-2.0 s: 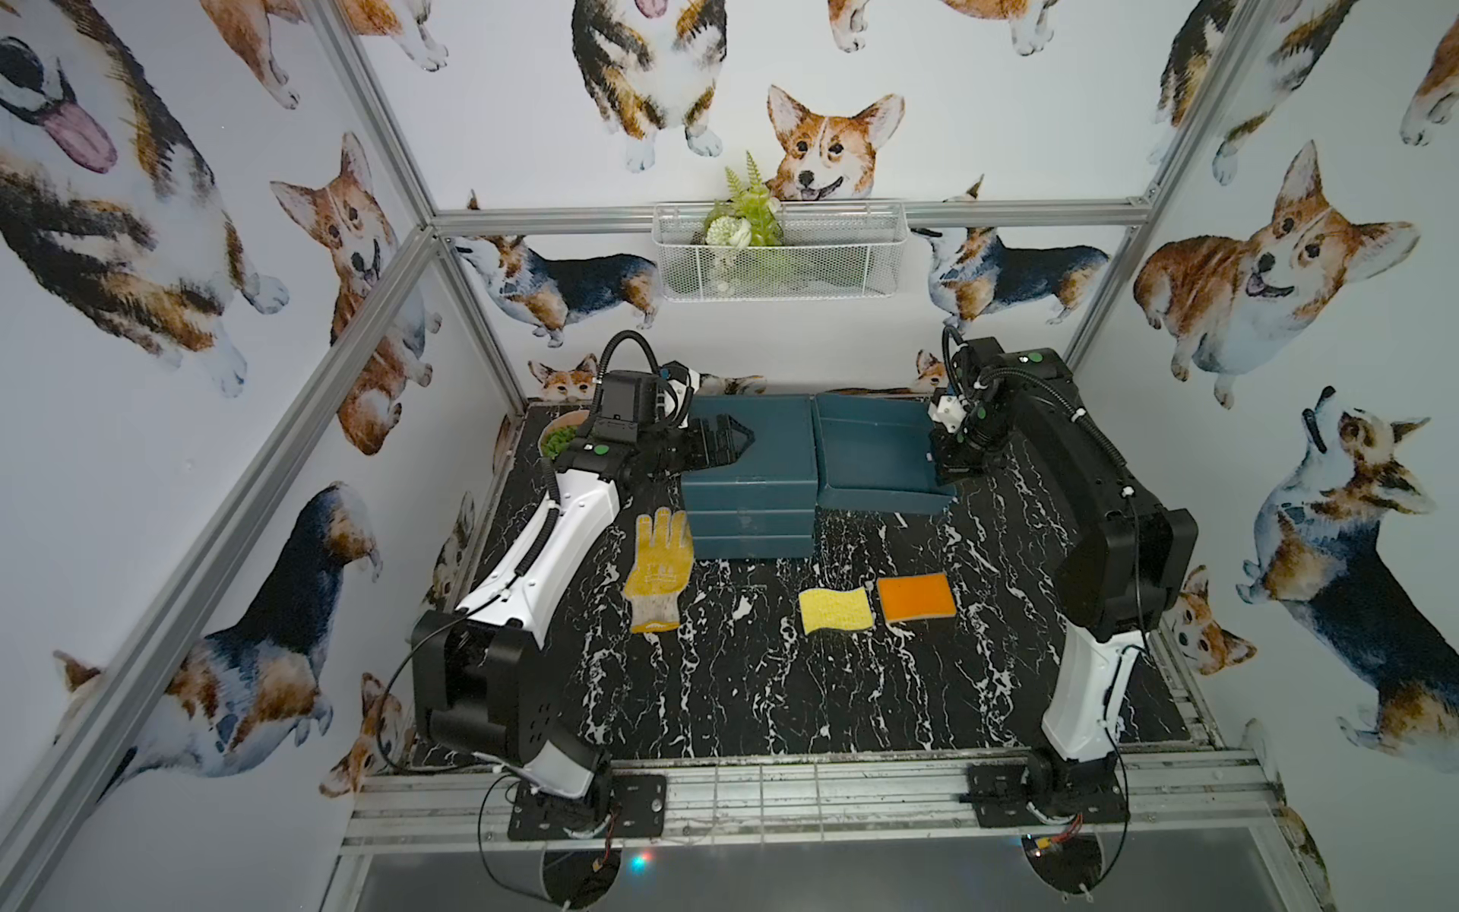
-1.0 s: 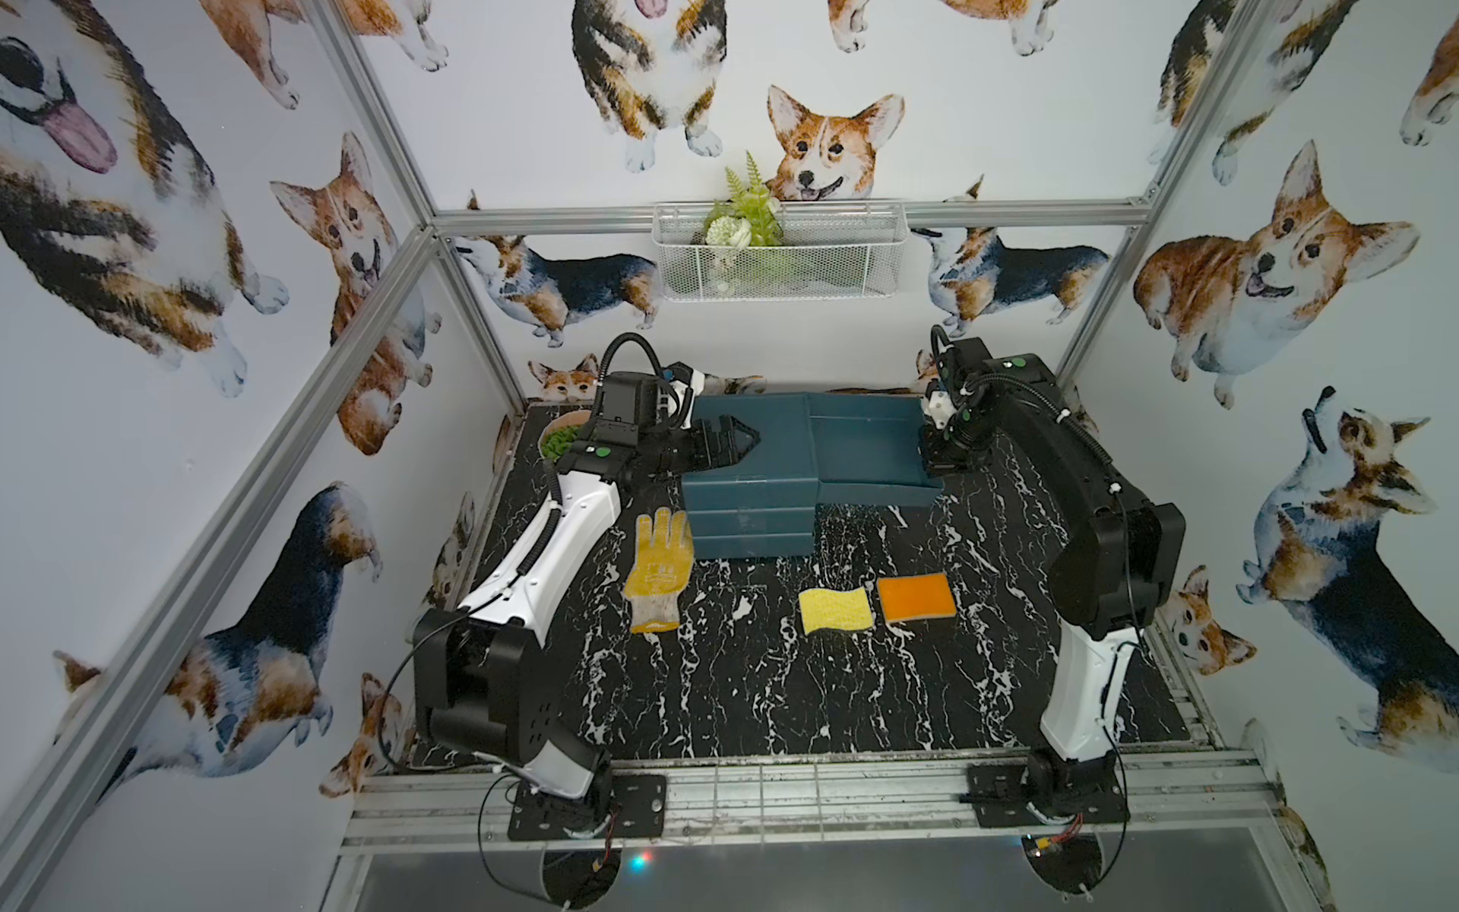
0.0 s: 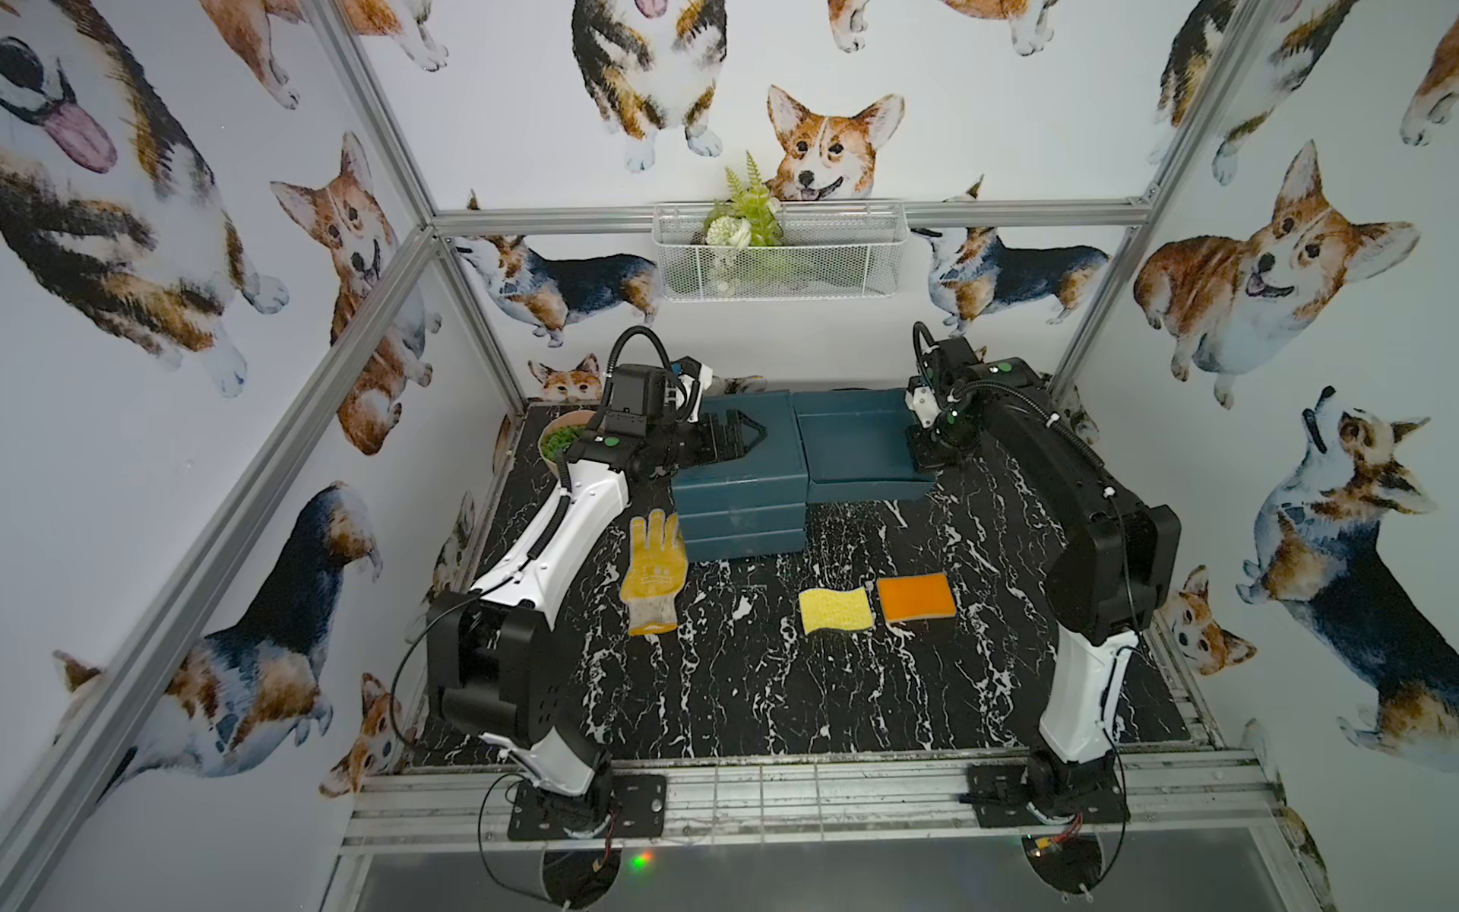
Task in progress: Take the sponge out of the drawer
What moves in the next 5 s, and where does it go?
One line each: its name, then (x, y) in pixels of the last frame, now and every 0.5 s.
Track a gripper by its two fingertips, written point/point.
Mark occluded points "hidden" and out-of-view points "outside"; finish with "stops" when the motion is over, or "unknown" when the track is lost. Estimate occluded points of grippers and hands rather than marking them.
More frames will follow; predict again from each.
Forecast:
teal drawer cabinet: (739, 474) (736, 472) (734, 472) (734, 472) (742, 472) (749, 472) (759, 470) stops
teal drawer: (864, 445) (862, 438) (854, 435) (850, 442) (843, 440) (828, 442) (816, 442) (814, 442) (809, 443) (773, 445) hidden
robot's left gripper: (725, 441)/(764, 431) (653, 430)/(703, 417) (661, 458)/(709, 444) (671, 452)/(716, 437) (679, 452)/(723, 437) (688, 447)/(732, 431) (699, 448)/(741, 432) (698, 452)/(740, 437) (705, 460)/(748, 445) (706, 458)/(750, 444) (682, 411)/(737, 406)
robot's right gripper: (920, 467)/(921, 467) (917, 455)/(917, 455) (909, 448)/(909, 448) (905, 465)/(906, 465) (899, 456)/(899, 456) (881, 459)/(881, 459) (858, 454)/(883, 453) (917, 462)/(951, 470) (866, 463)/(894, 469) (838, 471)/(865, 476) (847, 455)/(872, 460)

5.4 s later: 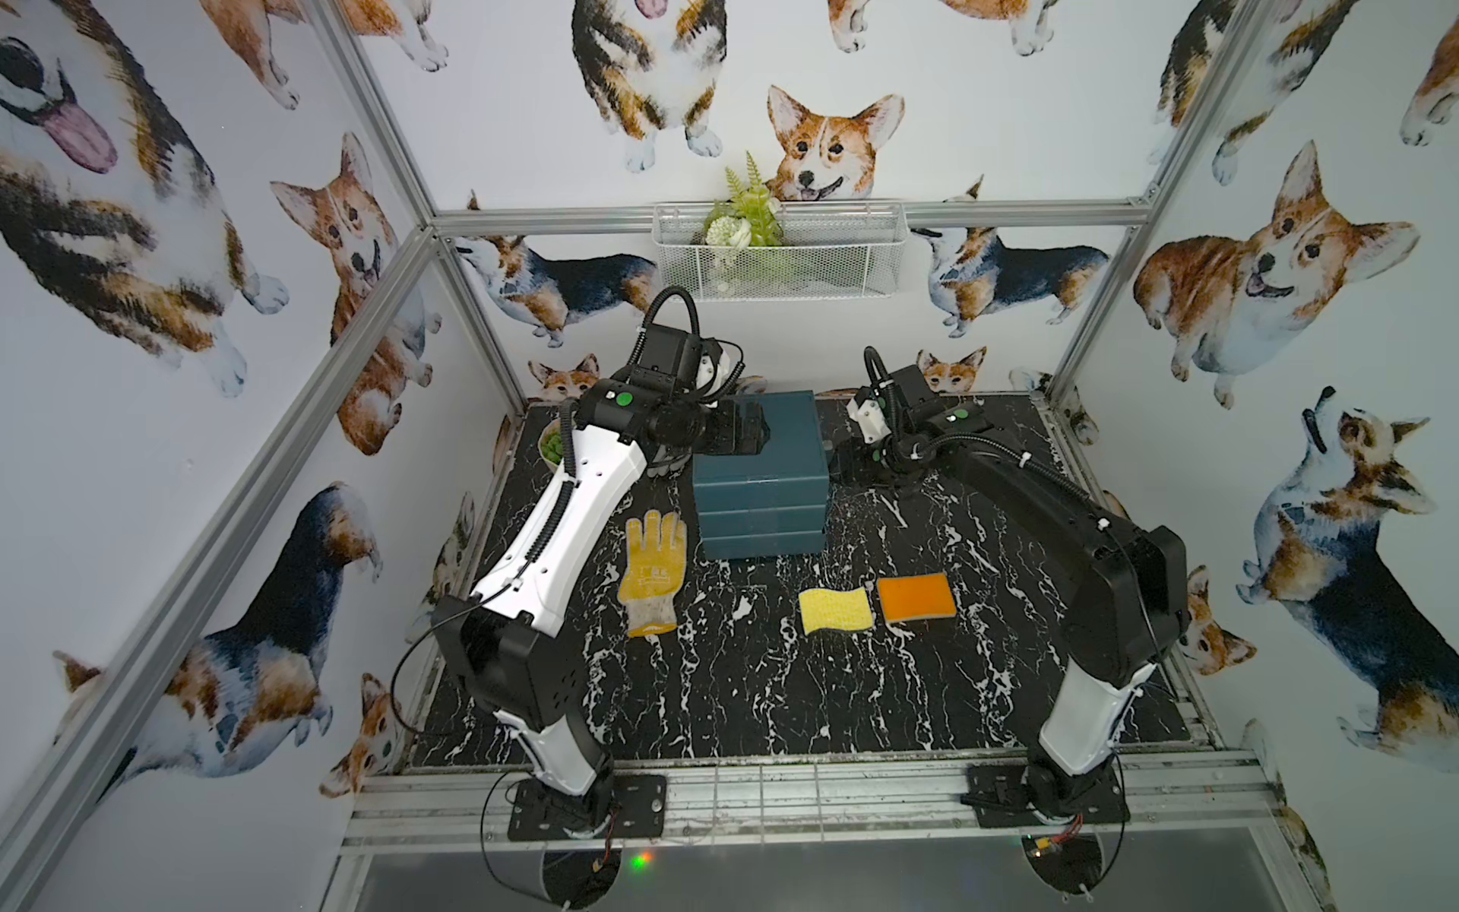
teal drawer: hidden hidden hidden hidden (782, 477) (847, 477) (866, 486) stops
green and yellow sponge: hidden hidden hidden hidden hidden (832, 481) (841, 486) (884, 499) (884, 499) (893, 499) (911, 450)
robot's left gripper: (714, 436)/(770, 434) (739, 438)/(793, 437) (762, 454)/(814, 452) (764, 459)/(815, 458) (763, 460)/(814, 459) (763, 458)/(814, 457) (764, 457)/(815, 455) (761, 443)/(812, 443) (758, 446)/(809, 448) (752, 446)/(803, 448) (756, 435)/(806, 435)
robot's right gripper: (828, 476)/(854, 478) (854, 475)/(873, 482) (827, 472)/(838, 480) (819, 473)/(825, 478) (833, 471)/(834, 471) (909, 475)/(909, 475) (924, 459)/(933, 468) (908, 450)/(925, 461) (878, 482)/(898, 489) (886, 505)/(886, 505) (908, 452)/(908, 452)

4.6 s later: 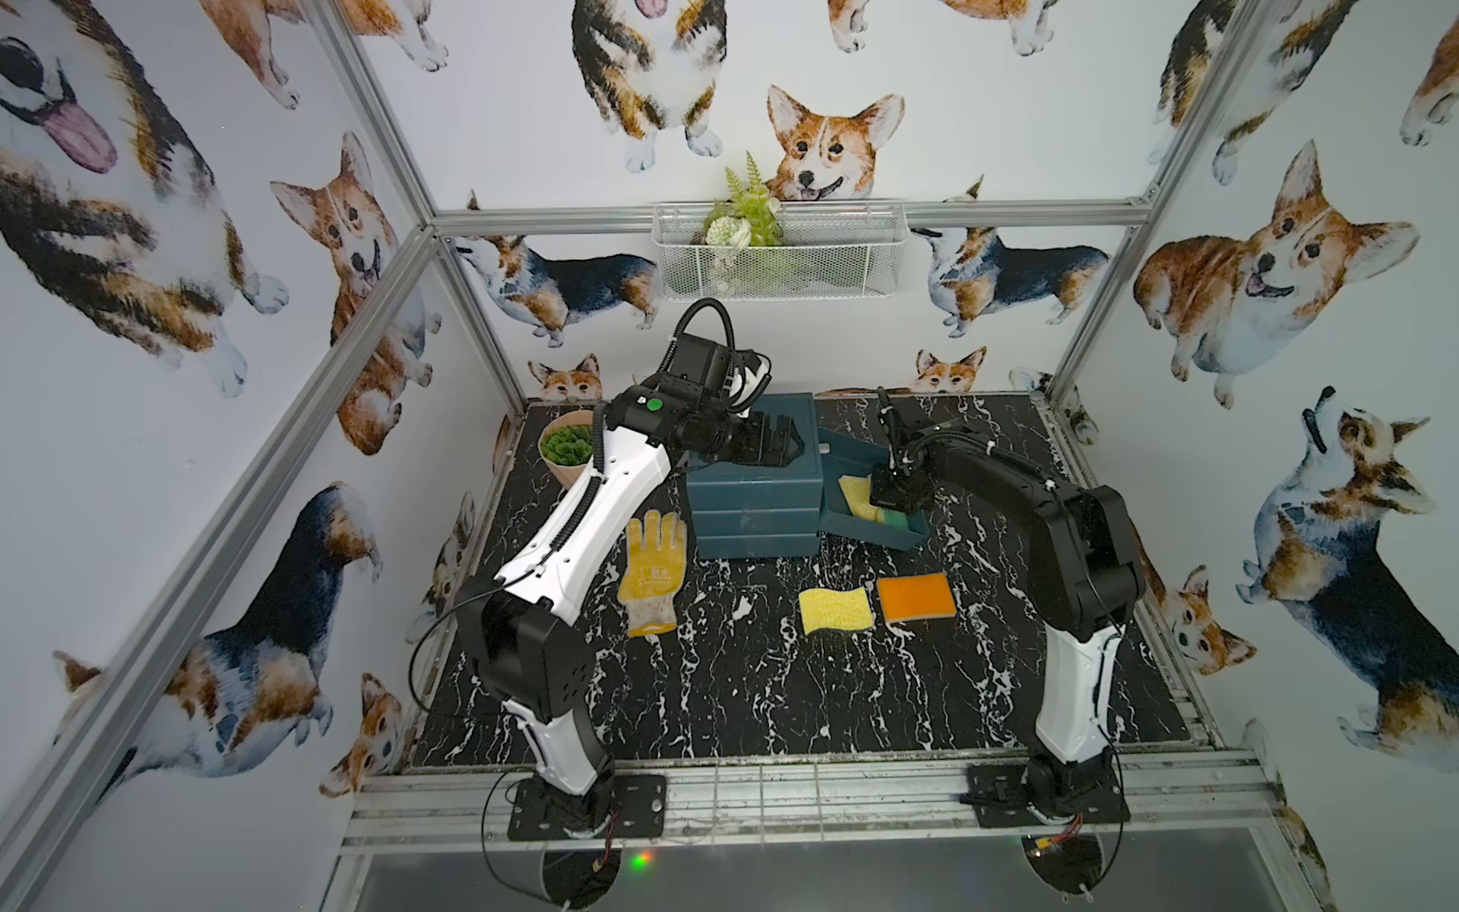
green and yellow sponge: (894, 499) (914, 442) (874, 469) (849, 481) (845, 480) (833, 485) (787, 524) (750, 573) (746, 599) (748, 615) (747, 615)
robot's left gripper: (752, 446)/(803, 448) (760, 432)/(810, 431) (797, 463)/(843, 456) (805, 486)/(849, 477) (828, 484)/(843, 480) (832, 477)/(833, 477) (771, 514)/(772, 514) (727, 577)/(729, 577) (735, 585)/(737, 585) (728, 616)/(730, 615) (711, 616)/(739, 605)
robot's right gripper: (886, 504)/(887, 504) (910, 447)/(911, 447) (872, 495)/(872, 495) (857, 501)/(857, 501) (859, 501)/(859, 501) (853, 499)/(866, 485) (902, 441)/(943, 431) (905, 437)/(945, 435) (920, 447)/(962, 448) (928, 453)/(970, 455) (926, 456)/(968, 459)

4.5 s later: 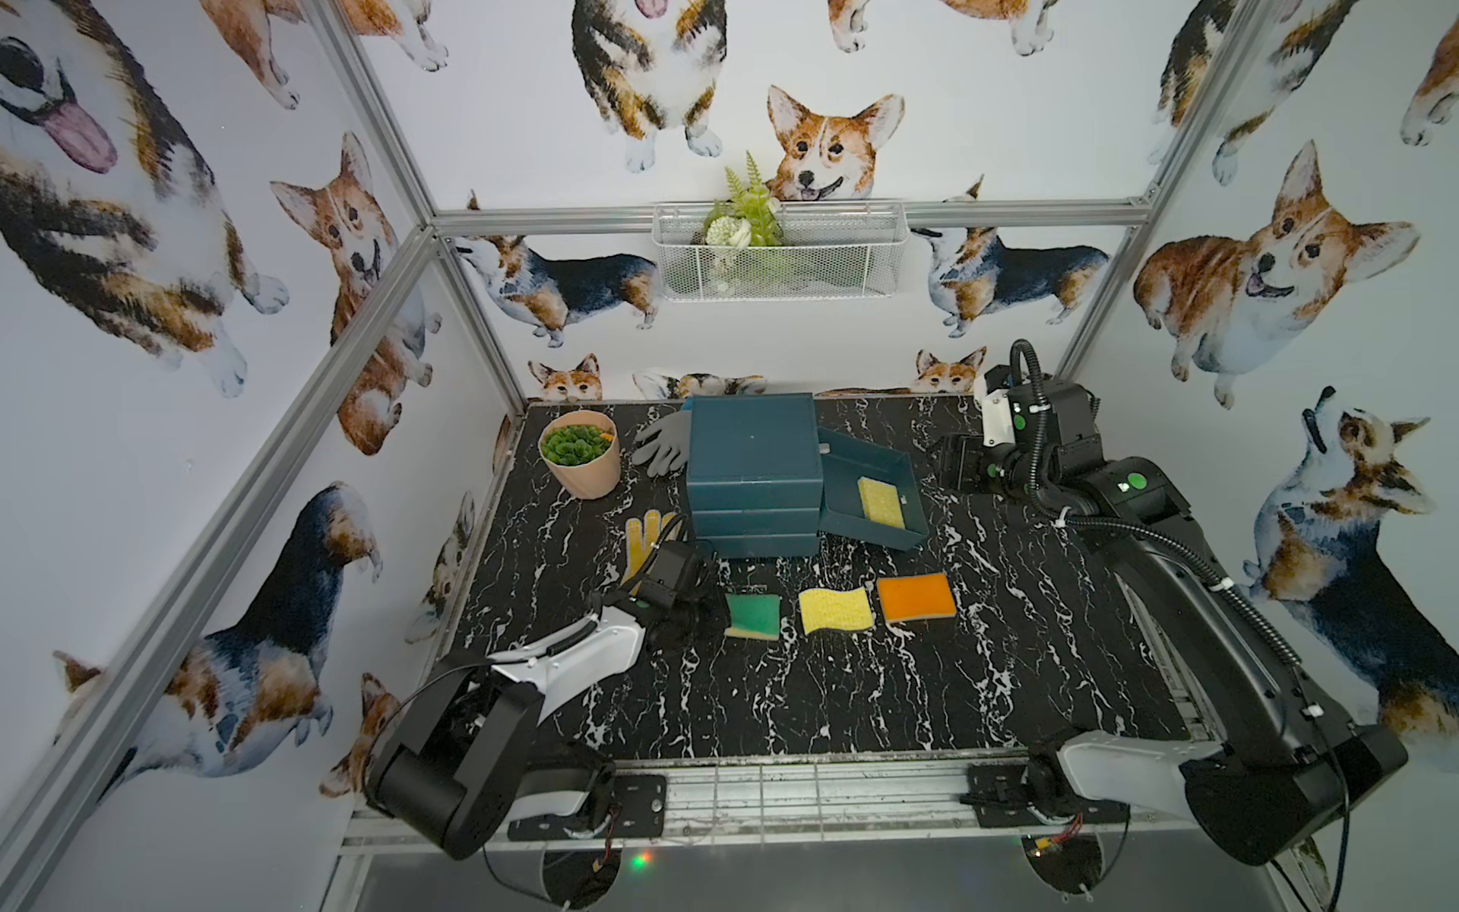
flat yellow sponge: (880, 502) (880, 502) (880, 502) (880, 502) (880, 502) (879, 500) (878, 491) (878, 469) (855, 483) (841, 481) (841, 481)
robot's left gripper: (727, 617)/(729, 616) (710, 616)/(740, 604) (696, 554)/(749, 543) (696, 470)/(754, 468) (694, 464)/(752, 462) (695, 460)/(752, 457) (694, 461)/(750, 458) (741, 435)/(789, 430) (795, 469)/(834, 457) (811, 479)/(831, 472) (823, 476)/(824, 475)
robot's right gripper: (928, 453)/(971, 455) (926, 457)/(967, 460) (903, 468)/(942, 472) (867, 493)/(894, 497) (860, 507)/(884, 511) (873, 510)/(875, 511) (880, 468)/(881, 468) (882, 458)/(883, 457) (859, 492)/(859, 492) (848, 497)/(848, 496) (842, 503)/(852, 489)

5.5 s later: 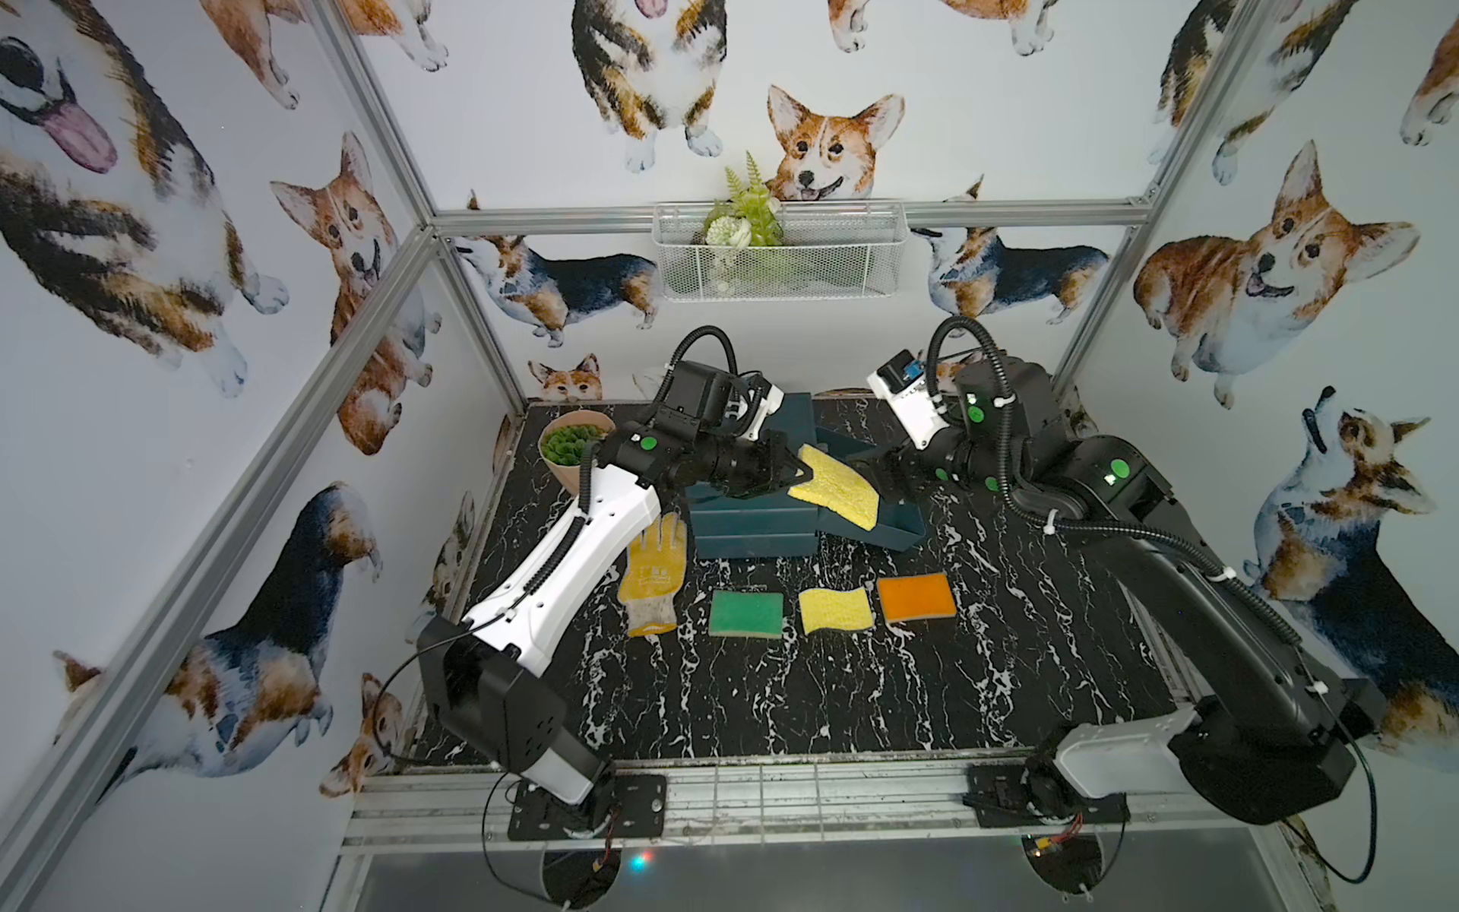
flat yellow sponge: (834, 486) (853, 529) (916, 613) (941, 670) (942, 678) (937, 674) stops
robot's left gripper: (811, 475)/(812, 475) (830, 523)/(831, 522) (893, 609)/(894, 608) (918, 671)/(920, 671) (905, 684)/(906, 683) (898, 678)/(908, 673) (895, 680)/(926, 663) (879, 673)/(926, 650) (841, 543)/(905, 527) (688, 474)/(746, 452) (673, 482)/(725, 459)
robot's right gripper: (853, 458)/(896, 423) (915, 412)/(973, 415) (936, 451)/(992, 458) (950, 487)/(1006, 493) (955, 498)/(1011, 502) (949, 498)/(1006, 501) (949, 499)/(1007, 501) (947, 496)/(1006, 498) (964, 463)/(1023, 475) (945, 481)/(996, 498) (922, 495)/(959, 510)

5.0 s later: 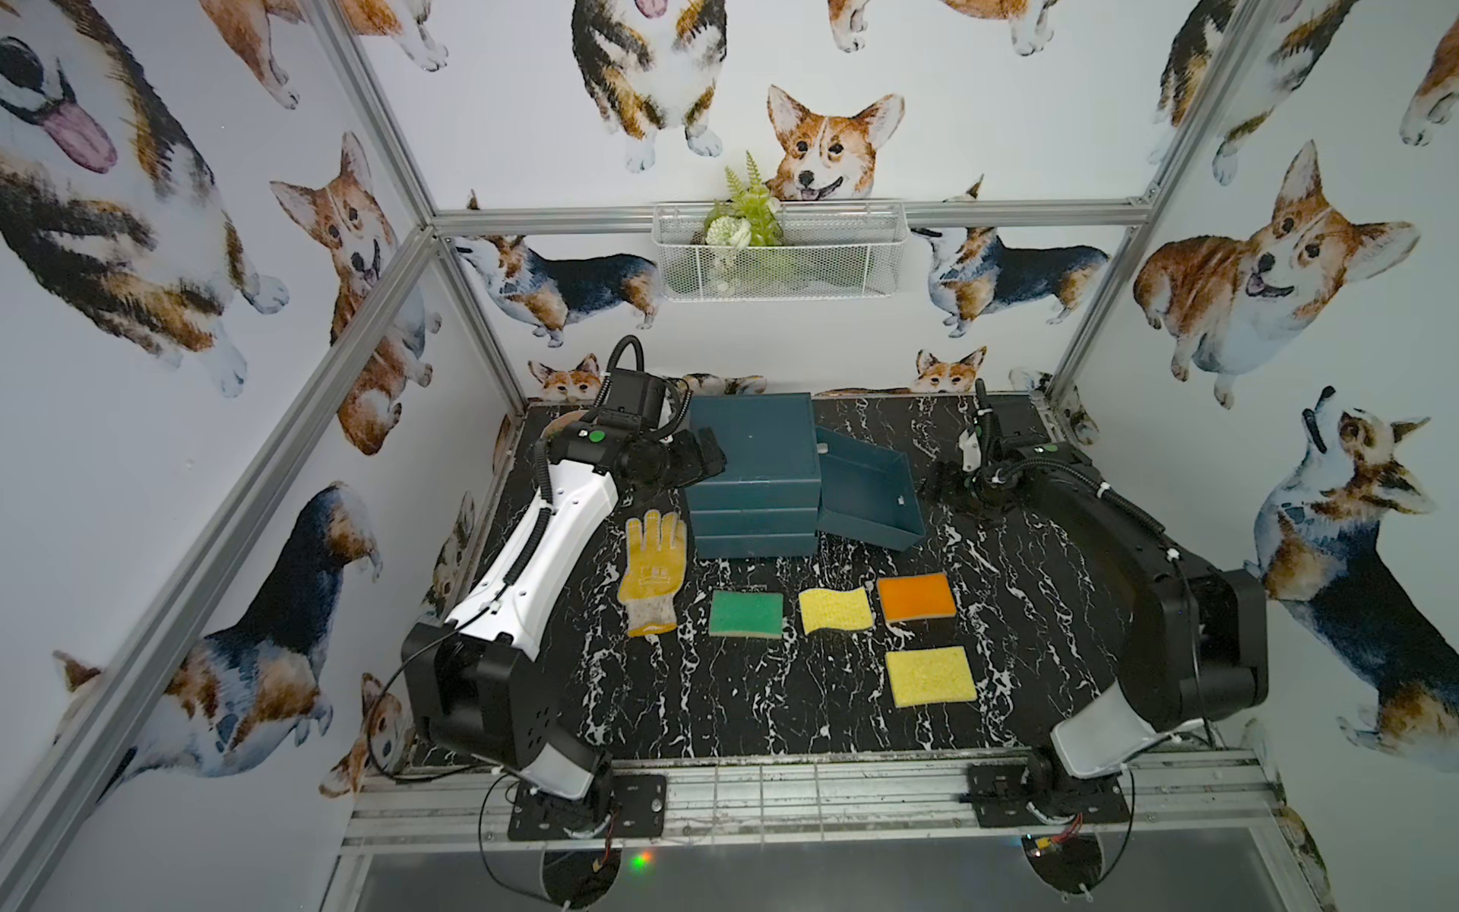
teal drawer: (869, 488) (869, 488) (869, 488) (875, 472) (881, 465) (882, 472) (881, 470) (872, 463) (852, 465) (826, 466) (802, 467)
robot's left gripper: (673, 482)/(725, 459) (686, 478)/(735, 455) (692, 479)/(739, 455) (694, 474)/(740, 450) stops
robot's right gripper: (922, 495)/(959, 510) (913, 508)/(935, 518) (909, 518)/(922, 524) (919, 509)/(920, 509) (942, 489)/(942, 489) (934, 489)/(934, 489) (932, 486)/(933, 486) (924, 478)/(925, 478) (907, 480)/(908, 480) (880, 477)/(881, 477) (847, 485)/(863, 482)

